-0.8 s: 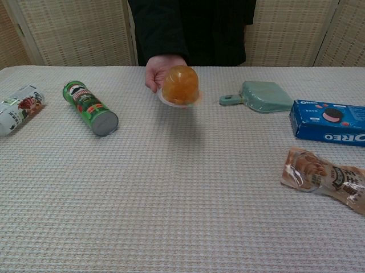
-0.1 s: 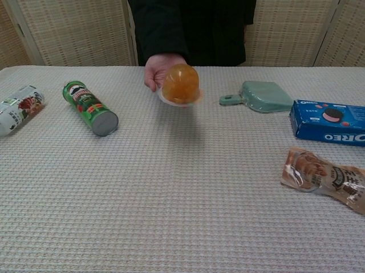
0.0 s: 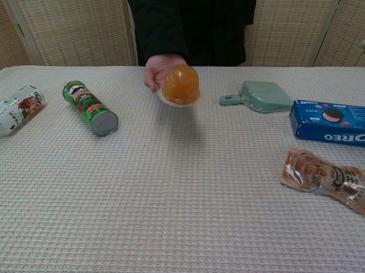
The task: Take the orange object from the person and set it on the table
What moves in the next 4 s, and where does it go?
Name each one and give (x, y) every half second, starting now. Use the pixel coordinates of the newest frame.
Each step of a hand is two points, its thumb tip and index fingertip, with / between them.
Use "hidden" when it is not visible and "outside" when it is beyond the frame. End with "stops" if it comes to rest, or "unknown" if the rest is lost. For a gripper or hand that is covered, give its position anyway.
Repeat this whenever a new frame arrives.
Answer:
orange jelly cup: (181, 86) (180, 87) (179, 87) (177, 90) (174, 86) (196, 70) (235, 81) (238, 118) (232, 125)
human hand on the left: (154, 91)/(173, 99) (153, 92)/(173, 100) (151, 93)/(172, 101) (146, 96)/(170, 103) (140, 96)/(169, 103) (137, 94)/(168, 100) (136, 93)/(168, 100) (134, 92)/(164, 100) (132, 92)/(163, 100)
right robot hand: outside outside (202, 100)/(165, 51) (184, 103)/(154, 69) (177, 96)/(156, 77) (198, 79)/(179, 59) (237, 91)/(217, 72) (244, 117)/(223, 97) (246, 111)/(220, 86)

